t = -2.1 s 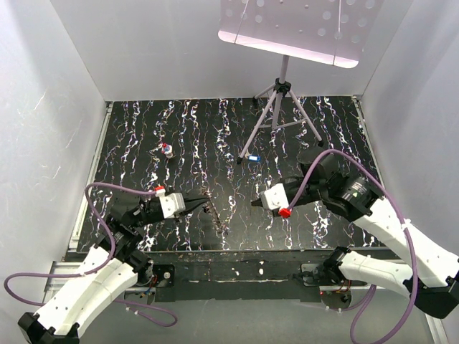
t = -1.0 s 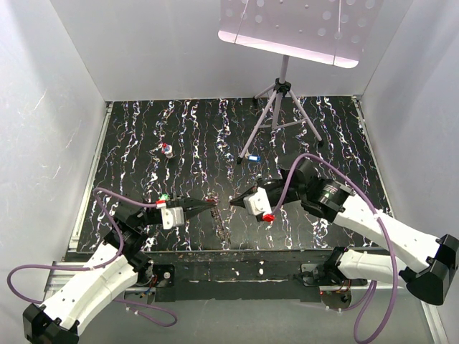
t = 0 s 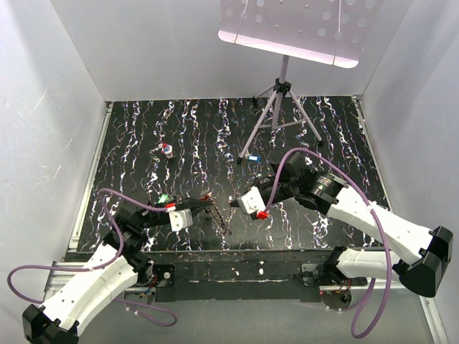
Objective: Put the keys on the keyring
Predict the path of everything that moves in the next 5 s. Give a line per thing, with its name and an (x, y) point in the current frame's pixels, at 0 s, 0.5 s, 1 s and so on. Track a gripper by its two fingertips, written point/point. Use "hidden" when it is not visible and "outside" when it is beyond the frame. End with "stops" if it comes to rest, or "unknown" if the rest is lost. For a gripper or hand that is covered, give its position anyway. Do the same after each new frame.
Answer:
yellow-capped key: hidden (229, 203) (227, 201) (226, 200) (223, 200) (219, 198) stops
robot's right gripper: (229, 205)/(229, 205) (228, 202)/(228, 202) (225, 199)/(225, 199) (224, 198)/(224, 198) (223, 200)/(223, 200) (219, 197)/(219, 197) (216, 196)/(216, 196) stops

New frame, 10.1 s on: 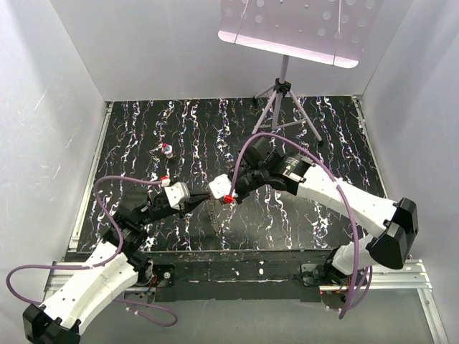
yellow-capped key: hidden hidden hidden hidden hidden (214, 197) (215, 200) (218, 202) (221, 203) stops
robot's right gripper: (214, 198)/(214, 198) (213, 194)/(213, 194) (213, 194)/(213, 194) (217, 198)/(216, 195) (224, 205)/(219, 192) (232, 201)/(228, 184) (238, 197)/(234, 178) (239, 195)/(236, 176) stops

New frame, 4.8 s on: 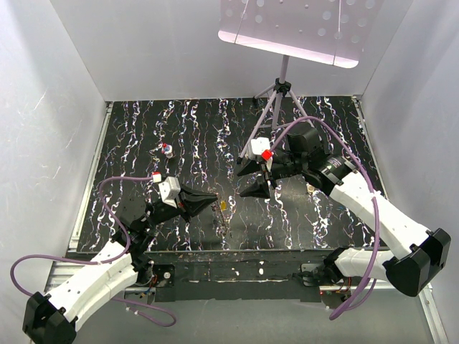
large metal keyring: (221, 216) (222, 216) (222, 216) (222, 216) (222, 217) (222, 218) (222, 217) (220, 217) (231, 214) (241, 210) (236, 210)
yellow-capped key: (223, 205) (223, 205) (223, 205) (224, 206) (223, 206) (223, 206) (223, 206) (223, 207) (233, 204) (239, 199) (237, 198)
robot's left gripper: (217, 196)/(217, 196) (218, 196)/(218, 197) (218, 197)/(218, 197) (218, 197)/(218, 197) (218, 196)/(218, 197) (218, 197)/(218, 198) (217, 197)/(217, 197) (217, 197)/(217, 197) (211, 187)/(218, 205) (221, 187)/(229, 202) (227, 187)/(230, 194)
robot's right gripper: (239, 194)/(237, 175) (238, 194)/(235, 176) (236, 195)/(233, 177) (227, 196)/(225, 188) (223, 197)/(222, 193) (221, 199)/(220, 196) (219, 200)/(218, 197) (218, 199)/(218, 199) (228, 199)/(228, 199) (240, 195)/(240, 195) (235, 192)/(235, 192)

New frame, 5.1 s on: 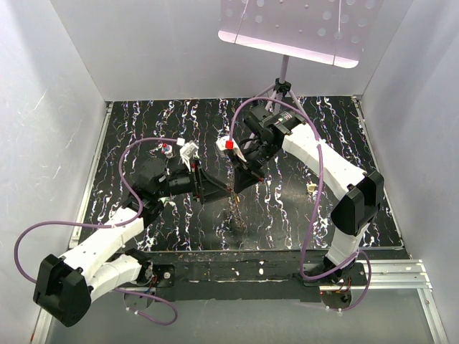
large metal keyring: (235, 210) (236, 211) (235, 212) (234, 214) (233, 215) (222, 201) (220, 192) (219, 192) stops
yellow-capped key: (237, 198) (237, 199) (237, 201) (235, 202) (231, 201) (226, 186) (224, 177) (223, 178) (223, 179) (221, 181) (219, 183)
red-capped key: (229, 191) (226, 198) (230, 200) (231, 200) hidden hidden hidden hidden hidden hidden hidden
robot's left gripper: (227, 187)/(231, 192) (229, 189)/(232, 192) (232, 192)/(233, 194) (234, 194)/(234, 194) (228, 197)/(228, 198) (219, 178)/(219, 179) (218, 169)/(218, 169) (217, 170)/(217, 170) stops
robot's right gripper: (235, 192)/(235, 192) (234, 192)/(234, 192) (234, 193)/(234, 193) (234, 192)/(234, 192) (237, 181)/(235, 175) (239, 180)/(236, 174) (228, 164)/(227, 158) (223, 168)/(222, 164) (221, 169)/(221, 169) (220, 173)/(220, 173) (221, 175)/(220, 171)

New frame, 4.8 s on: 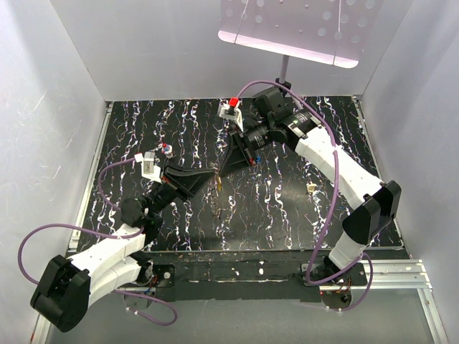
large metal keyring: (214, 193) (218, 195) (219, 196) (215, 196) (215, 201) (228, 209) (226, 207) (224, 211) (224, 214) (224, 214) (223, 206)
yellow-capped key: (219, 183) (218, 183) (219, 183) (218, 183) (222, 188) (229, 200) (227, 200) (228, 203) (227, 203) (225, 203) (226, 197)
robot's left gripper: (214, 170)/(214, 170) (214, 171)/(214, 171) (214, 171)/(214, 171) (214, 171)/(214, 171) (209, 171)/(211, 182) (214, 181)/(218, 187) (219, 187)/(220, 189) (220, 189)/(221, 190) (223, 191)/(224, 192) (223, 192)/(224, 192) (221, 186)/(221, 186)
robot's right gripper: (219, 175)/(219, 174) (223, 167)/(222, 163) (218, 172)/(217, 169) (215, 172)/(215, 172) (217, 177)/(217, 177) (226, 193)/(226, 193) (224, 192)/(224, 192) (224, 192)/(224, 192) (223, 193)/(223, 193) (224, 194)/(224, 194) (225, 187)/(222, 182)

